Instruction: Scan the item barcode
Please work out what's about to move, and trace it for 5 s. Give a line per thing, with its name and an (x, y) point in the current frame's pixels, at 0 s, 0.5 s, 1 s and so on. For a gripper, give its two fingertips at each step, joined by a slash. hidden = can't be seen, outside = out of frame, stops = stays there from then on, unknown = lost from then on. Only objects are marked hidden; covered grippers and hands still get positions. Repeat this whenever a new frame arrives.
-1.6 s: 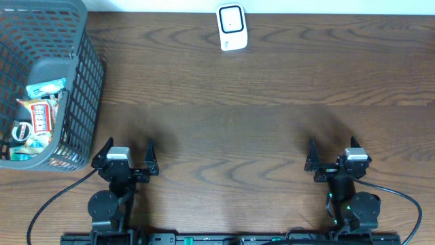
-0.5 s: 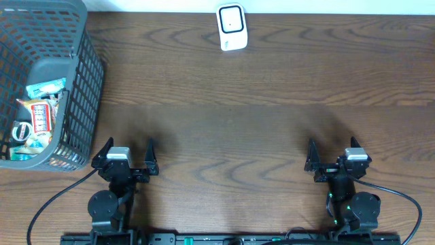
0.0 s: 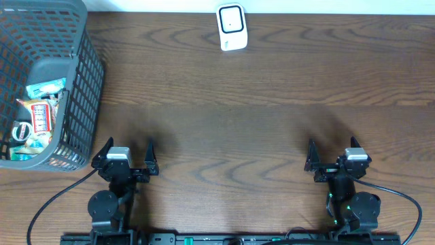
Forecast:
robot's left gripper: (114, 139)/(150, 140) (114, 139)/(150, 140) (114, 138)/(151, 140) (140, 129)/(171, 148) (114, 111)/(154, 132) (91, 41)/(136, 45) outside/(36, 36) outside/(18, 68) outside/(28, 94) (13, 129)/(47, 111) (31, 130)/(63, 117)

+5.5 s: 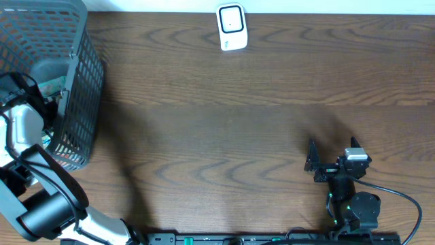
yellow snack bag: (39, 125) (29, 99) (33, 49) (145, 45) (210, 86) (226, 102) (230, 112) stops
robot's left gripper: (48, 126)/(52, 124) (13, 97)/(14, 96) outside (163, 41)/(164, 41) (222, 88)/(224, 88) (222, 101)/(239, 96) (167, 41)/(194, 37) outside/(11, 44) outside/(32, 99) (5, 113)/(42, 100) (31, 79)/(65, 79)

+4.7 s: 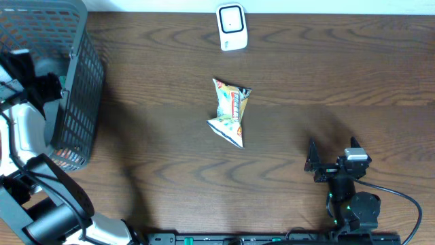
long light teal packet: (46, 91) hidden hidden hidden hidden (107, 65) (155, 90) (198, 111) (203, 112) stops
robot's left gripper: (14, 86)/(53, 80) (41, 86)/(74, 89) (51, 86)/(65, 88) (49, 88)/(51, 88) outside (111, 65)/(112, 65) (176, 93)/(177, 93) (192, 102)/(201, 100) (176, 80)/(202, 75) (57, 52)/(91, 32) outside/(16, 57)

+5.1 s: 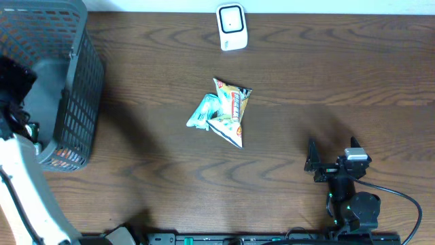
small teal tissue pack: (25, 152) (25, 152) hidden hidden hidden hidden hidden (258, 83) (258, 105) (260, 117) (260, 118)
robot's left gripper: outside/(15, 71) (5, 136)/(29, 107) (26, 155)/(50, 130) (23, 162)/(43, 139) (31, 153)/(33, 151) outside (158, 51)/(161, 50) (252, 87)/(256, 87) (253, 103)/(265, 103) (252, 90)/(272, 92) (115, 25)/(145, 14)

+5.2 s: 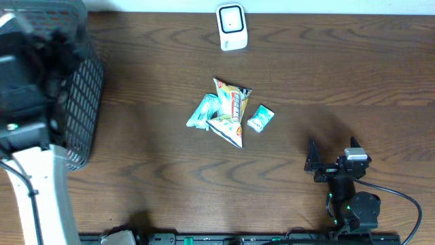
small orange tissue pack: (65, 158) (65, 158) (65, 157) (65, 154) (37, 114) (3, 65) (151, 48) (230, 65) (254, 85) (260, 91) (260, 91)
robot's left gripper: (42, 55)/(69, 34) (27, 139)/(40, 104) (57, 161)/(68, 130) (70, 160)/(74, 148) (51, 135)/(53, 132) outside (181, 46)/(186, 45) (249, 80)/(254, 80) (257, 89)/(267, 89) (252, 91)/(268, 91) (197, 28)/(218, 24)

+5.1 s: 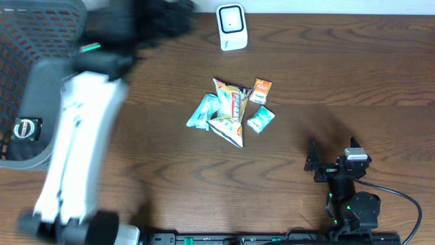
robot's left gripper: (154, 6)/(178, 1) outside/(3, 21) outside/(15, 81) (6, 128)/(20, 97) (20, 135)/(31, 106) (12, 142)/(25, 115) (20, 141)/(33, 114) (17, 138)/(25, 124) (13, 129)/(21, 113) outside (106, 32)/(117, 16)

